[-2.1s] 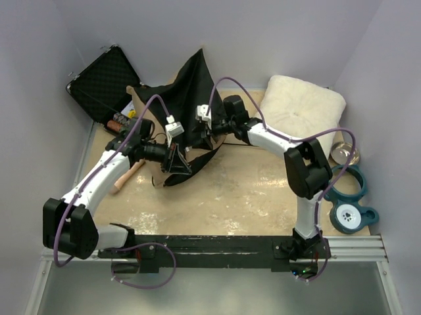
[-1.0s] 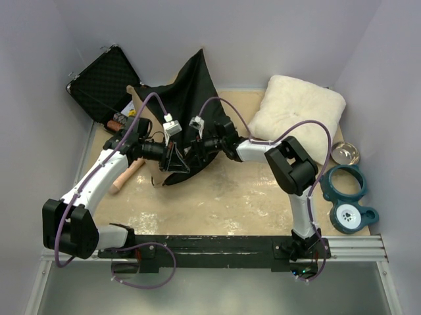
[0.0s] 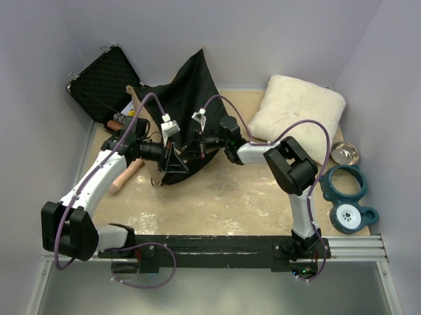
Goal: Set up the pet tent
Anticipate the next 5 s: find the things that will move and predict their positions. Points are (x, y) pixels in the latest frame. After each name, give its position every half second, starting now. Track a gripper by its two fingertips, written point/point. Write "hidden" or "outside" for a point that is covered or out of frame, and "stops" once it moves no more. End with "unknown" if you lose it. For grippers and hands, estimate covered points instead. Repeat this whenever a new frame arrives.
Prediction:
black and tan fabric pet tent: (180, 119) (183, 117) (186, 112) (187, 110) (187, 110) (184, 117) (182, 117) stops
thin black tent pole: (184, 136) (185, 133) (187, 127) stops
robot's left gripper: (188, 169)/(188, 169) (183, 166)/(183, 166) (182, 162)/(182, 162) (185, 163)/(185, 163) (185, 166)/(185, 166) (174, 184)/(174, 184) (173, 186)/(173, 186) (174, 184)/(174, 184) stops
robot's right gripper: (178, 157)/(178, 157) (181, 151)/(181, 151) (187, 147)/(187, 147) (189, 145)/(189, 145) (192, 145)/(192, 145) (207, 128)/(207, 128) (192, 141)/(195, 138) (184, 166)/(187, 159) (173, 170)/(178, 163) (170, 168)/(178, 161) (169, 175)/(173, 173)

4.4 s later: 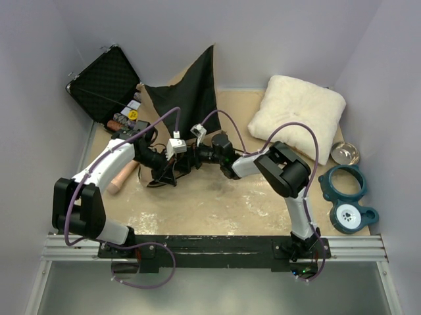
robot's left gripper: (176, 183)/(176, 183) (177, 183)/(177, 184) (177, 183)/(177, 183) (179, 178)/(179, 178) (180, 180)/(180, 180) (179, 171)/(179, 171) (179, 177)/(179, 177) (182, 169)/(182, 169) stops
robot's right gripper: (171, 168)/(179, 161) (169, 176)/(173, 173) (169, 174)/(170, 174) (178, 156)/(178, 156) (178, 156)/(178, 156) (180, 155)/(180, 155) (183, 146)/(188, 143) (190, 158)/(198, 154) (180, 166)/(186, 162) (172, 168)/(175, 166) (179, 154)/(179, 154)

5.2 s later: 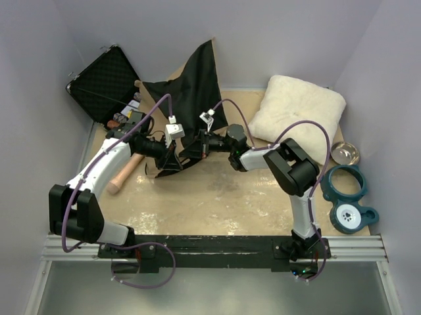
robot's right gripper: (180, 153)/(180, 153) (186, 159)/(186, 159) (188, 156)/(188, 156) (190, 153)/(190, 153) (195, 146)/(195, 146) stops

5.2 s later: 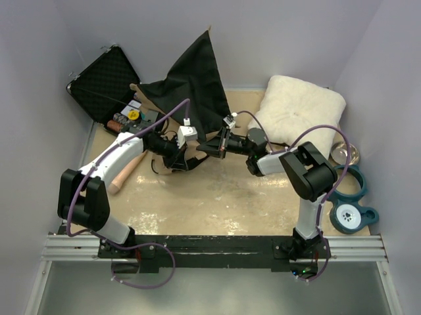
black and tan fabric pet tent: (186, 105) (186, 105) (185, 105) (185, 105) (186, 103) (190, 99) (193, 97) (190, 96) (228, 83) (224, 102) (216, 102)
thin black tent pole: (187, 121) (187, 121) (187, 121) (187, 121) (187, 123) (188, 125) (189, 128) (194, 133) (220, 112) (222, 136) (222, 143)
robot's left gripper: (186, 168)/(186, 168) (186, 167)/(186, 167) (189, 166)/(189, 166) (189, 162)/(189, 162) (192, 150)/(192, 150) (192, 138)/(192, 138) (197, 119)/(197, 119) (186, 112)/(186, 112) (173, 84)/(173, 84) (181, 83)/(181, 83) (177, 74)/(177, 74)
robot's right gripper: (197, 147)/(197, 147) (196, 148)/(196, 148) (194, 149)/(194, 149) (192, 143)/(192, 143) (190, 132)/(191, 132) (200, 106)/(206, 95) (240, 97)/(253, 85) (258, 107)/(273, 94) (264, 131)/(276, 112) (258, 91)/(274, 75) (252, 79)/(269, 62)

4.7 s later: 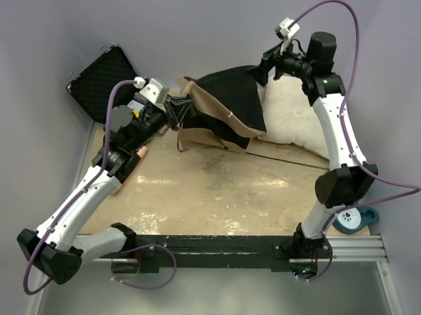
black and tan fabric pet tent: (222, 110) (212, 97) (230, 118) (218, 138) (217, 143) (221, 132) (223, 114) (231, 101) stops
thin black tent pole: (222, 146) (222, 140) (237, 155) (228, 162) (229, 166) (238, 151) (252, 96) (247, 103) (243, 107) stops
robot's left gripper: (190, 97)/(190, 97) (182, 55)/(182, 55) (249, 99)/(262, 122) (201, 92)/(202, 124) (184, 96)/(194, 117) (180, 136)/(189, 151) (189, 152)/(193, 169) (209, 128)/(217, 145) (160, 104)/(176, 120) (170, 124)/(180, 137) (182, 112)/(187, 120)
robot's right gripper: (248, 71)/(264, 54) (255, 72)/(274, 53) (268, 51)/(293, 34) (242, 81)/(259, 67) (241, 116)/(257, 105) (252, 138)/(269, 132) (248, 92)/(248, 92) (254, 82)/(270, 70) (223, 63)/(240, 28) (197, 105)/(204, 81) (198, 105)/(204, 80)

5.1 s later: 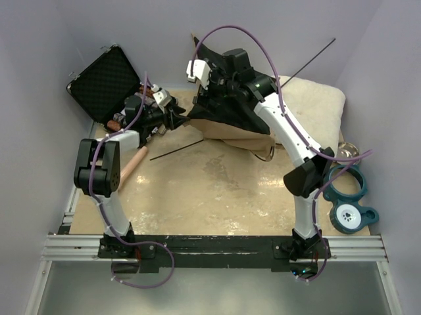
black and tan fabric pet tent: (232, 102) (234, 103) (236, 112) (234, 115) (235, 116) (235, 116) (236, 116) (240, 113) (248, 104) (252, 98) (251, 98)
thin black tent pole: (243, 107) (239, 110) (228, 114) (224, 119) (220, 120) (220, 120) (220, 120) (223, 117) (228, 104) (230, 95) (230, 94)
robot's left gripper: (186, 111)/(190, 118) (191, 117)/(191, 117) (196, 120)/(196, 120) (199, 122)/(199, 122) (177, 110)/(179, 116) (189, 119)/(191, 124) (191, 126)/(192, 132) (189, 120)/(192, 126) (138, 115)/(146, 124) (144, 117)/(153, 129) (164, 99)/(168, 107)
robot's right gripper: (198, 106)/(204, 81) (202, 119)/(203, 94) (200, 121)/(196, 100) (198, 121)/(198, 118) (201, 121)/(201, 120) (199, 121)/(199, 121) (199, 122)/(199, 122) (201, 122)/(201, 122) (218, 101)/(218, 101) (224, 85)/(224, 85) (223, 90)/(223, 90)

